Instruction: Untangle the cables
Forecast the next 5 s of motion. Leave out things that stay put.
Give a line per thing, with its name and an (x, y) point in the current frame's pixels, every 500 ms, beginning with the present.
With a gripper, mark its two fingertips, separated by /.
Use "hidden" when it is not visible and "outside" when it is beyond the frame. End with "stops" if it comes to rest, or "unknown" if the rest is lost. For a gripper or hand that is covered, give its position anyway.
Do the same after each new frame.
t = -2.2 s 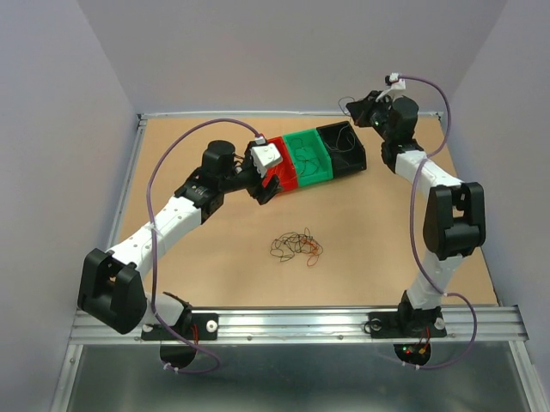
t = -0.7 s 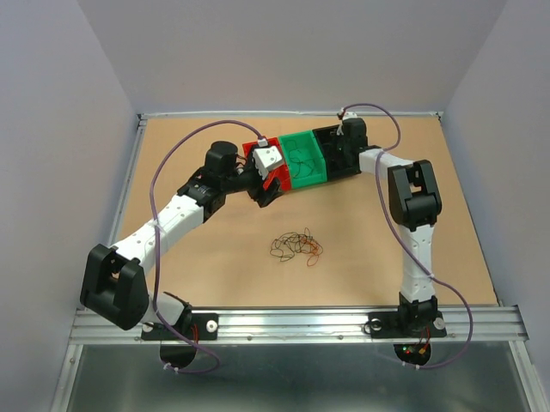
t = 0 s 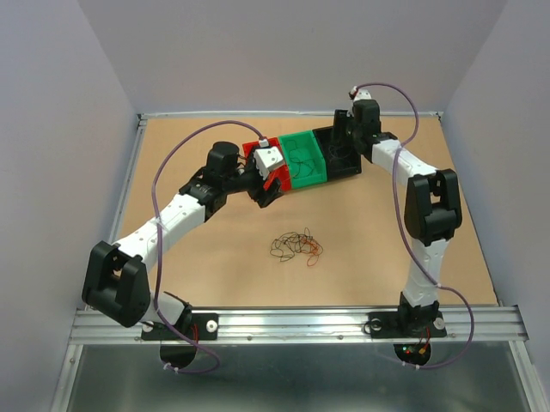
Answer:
thin orange cable: (310, 249) (310, 249) (310, 249) (310, 249) (310, 244) (307, 230) (301, 228) (299, 222) (297, 195) (288, 173) (314, 172)
thin black cable: (293, 245) (293, 245) (293, 245) (293, 245) (294, 241) (294, 230) (291, 226) (287, 218) (266, 190) (227, 159) (192, 154)
thin black cable: (290, 245) (290, 245) (290, 245) (290, 245) (290, 243) (290, 232) (287, 227) (283, 220) (262, 193) (223, 162) (190, 157)
robot's left gripper: (272, 172)/(284, 193) (273, 174)/(285, 196) (294, 204)/(299, 228) (300, 217)/(303, 239) (304, 233)/(304, 233) (306, 210)/(306, 210) (302, 212)/(302, 212) (300, 209)/(300, 209) (262, 172)/(262, 172) (210, 143)/(210, 143) (168, 139)/(168, 139)
robot's right gripper: (333, 134)/(348, 135) (336, 141)/(344, 141) (321, 187)/(334, 185) (327, 198)/(340, 195) (330, 199)/(344, 196) (316, 221)/(325, 206) (307, 234)/(310, 221) (309, 223)/(309, 223) (328, 198)/(328, 198) (337, 194)/(337, 194) (342, 181)/(342, 181)

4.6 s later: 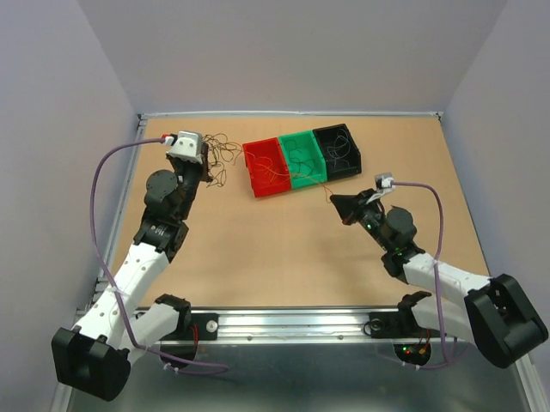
thin orange cable: (287, 173) (321, 171) (325, 200) (310, 163) (280, 142) (271, 146) (269, 142) (268, 141) (267, 153) (267, 166) (267, 166)
thin black cable: (221, 156) (185, 154) (179, 152) (181, 149) (184, 148) (186, 148) (187, 148) (188, 148) (189, 148) (191, 148) (210, 157)
thin black cable: (217, 160) (183, 156) (178, 154) (180, 152) (183, 151) (185, 151) (186, 151) (187, 151) (189, 151) (190, 151) (208, 160)
robot's left gripper: (206, 143)/(206, 143) (165, 142)/(165, 142) (166, 142)/(166, 142) (167, 137)/(167, 137) (170, 137)/(170, 137) (172, 138)/(172, 138) (173, 138)/(173, 138) (174, 138)/(174, 138) (175, 138)/(175, 138) (177, 138)/(177, 138) (190, 141)/(190, 141)
robot's right gripper: (331, 194)/(331, 194) (355, 179)/(355, 179) (346, 181)/(346, 181) (310, 147)/(310, 147) (294, 116)/(294, 116) (279, 133)/(279, 133) (276, 117)/(276, 117) (276, 111)/(276, 111) (270, 140)/(270, 140) (262, 175)/(262, 175) (265, 171)/(270, 169)

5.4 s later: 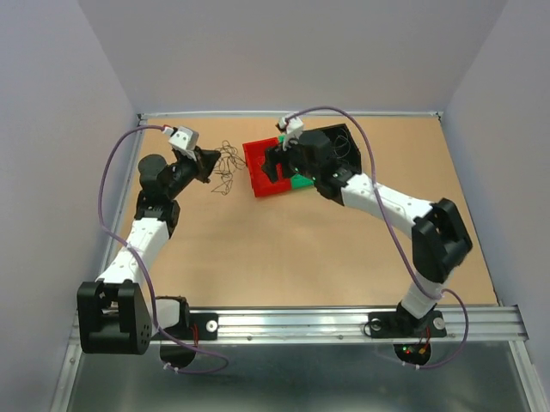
thin black cable: (229, 165) (253, 184) (261, 194) (273, 183) (297, 163) (336, 168) (354, 169) (356, 168) (381, 166) (394, 149) (340, 110)
thin black cable: (225, 168) (248, 188) (256, 196) (248, 181) (226, 155) (193, 157) (173, 155) (171, 153) (169, 161) (171, 168) (179, 169)
robot's left gripper: (219, 152)/(219, 152) (255, 172)/(255, 172) (262, 182)/(262, 182) (258, 177)/(258, 177) (200, 148)/(200, 148) (138, 144)/(138, 144) (133, 137)/(133, 137) (131, 131)/(131, 131) (134, 148)/(134, 148) (141, 142)/(141, 142) (152, 139)/(152, 139)
robot's right gripper: (260, 167)/(279, 156) (259, 191)/(272, 176) (265, 197)/(267, 193) (283, 183)/(283, 183) (365, 168)/(365, 168) (406, 172)/(406, 172) (399, 174)/(399, 174) (372, 179)/(372, 179) (466, 186)/(466, 186) (404, 150)/(404, 150) (357, 94)/(357, 94)

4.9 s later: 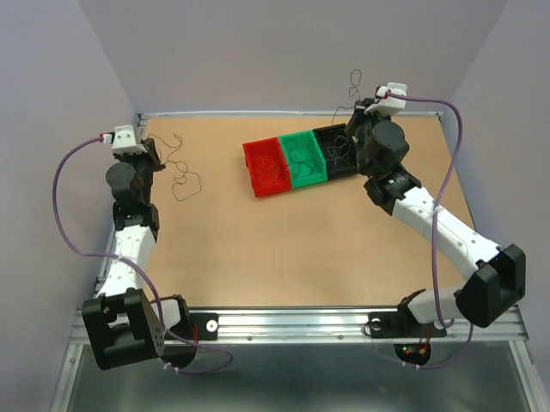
thin black cable: (345, 111) (312, 104) (308, 126) (303, 151) (302, 161) stops
thin black cable: (179, 169) (183, 169) (188, 168) (190, 169) (194, 170) (198, 172) (201, 173) (203, 173) (205, 173) stops
robot's left gripper: (151, 139)/(151, 139) (163, 138)/(163, 138) (168, 138)/(168, 138) (172, 138)/(172, 138) (175, 140)/(175, 140) (182, 140)/(182, 140) (186, 140)/(186, 140) (188, 141)/(188, 141) (189, 142)/(189, 142) stops
robot's right gripper: (359, 100)/(359, 100) (336, 88)/(336, 88) (320, 107)/(320, 107) (308, 159)/(308, 159) (300, 165)/(300, 165) (299, 147)/(307, 145) (298, 146)/(302, 146) (300, 159)/(300, 159) (307, 148)/(308, 147) (299, 147)/(317, 143) (290, 150)/(302, 147)

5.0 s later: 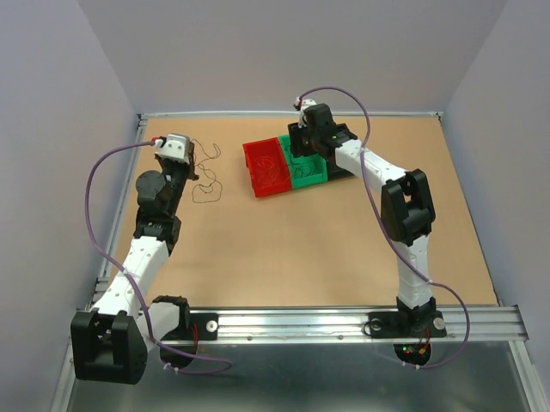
thin black cable: (206, 174) (223, 183) (236, 198) (237, 202) (235, 203) (245, 197) (256, 198) (271, 181) (295, 156) (320, 140) (310, 142)
robot's left gripper: (192, 143)/(192, 143) (217, 154)/(217, 154) (236, 166)/(236, 166) (239, 168)/(239, 168) (233, 159)/(233, 159) (225, 157)/(225, 157) (220, 153)/(223, 154) (227, 156)/(230, 157) (257, 160)/(261, 163) (288, 157)/(292, 159) (268, 139)/(273, 143)
robot's right gripper: (291, 150)/(303, 147) (275, 172)/(292, 159) (253, 194)/(261, 171) (236, 205)/(242, 184) (233, 191)/(233, 191) (245, 195)/(245, 195) (256, 190)/(256, 190) (281, 167)/(281, 167) (310, 136)/(310, 136) (332, 133)/(332, 133) (313, 138)/(313, 138)

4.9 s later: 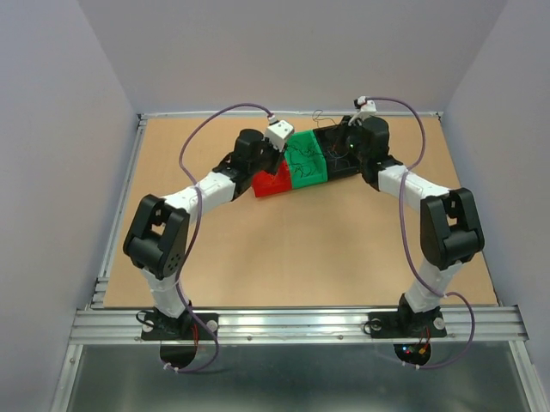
thin black cable: (313, 139) (304, 148) (299, 153) (298, 156) (298, 159) (297, 161) stops
robot's left gripper: (279, 154)/(283, 157) (258, 138)/(263, 141) (258, 139)/(263, 142) (258, 140)/(263, 142) (258, 140)/(263, 143) stops
robot's right gripper: (324, 133)/(324, 133) (308, 155)/(308, 155) (314, 163)/(314, 163) (303, 145)/(303, 145) (297, 160)/(297, 160) (294, 162)/(294, 162) (293, 154)/(301, 152) (289, 149)/(308, 144) (290, 148)/(307, 144) (295, 168)/(295, 168) (295, 162)/(300, 161)

